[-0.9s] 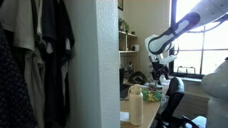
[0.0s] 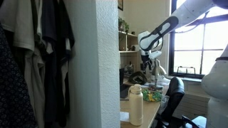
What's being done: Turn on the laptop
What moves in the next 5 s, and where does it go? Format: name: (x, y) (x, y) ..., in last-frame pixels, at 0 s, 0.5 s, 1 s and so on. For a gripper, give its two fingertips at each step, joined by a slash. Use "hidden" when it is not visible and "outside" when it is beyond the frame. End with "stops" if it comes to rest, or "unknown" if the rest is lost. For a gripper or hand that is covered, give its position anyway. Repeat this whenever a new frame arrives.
gripper: (150, 70)/(145, 74) (134, 70)/(131, 73) (123, 76)/(121, 79) (121, 80)/(119, 82) (120, 83)/(120, 84) (121, 86)/(121, 86) (123, 89)/(122, 89) (123, 89)/(122, 89) (122, 87)/(122, 87) (123, 79)/(123, 79) (124, 72)/(124, 72)

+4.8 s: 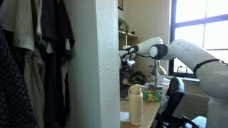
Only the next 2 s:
gripper: (123, 74)/(123, 74) (125, 69)/(125, 69) (126, 66)/(126, 66) (130, 70)/(129, 70) (132, 79)/(131, 79)

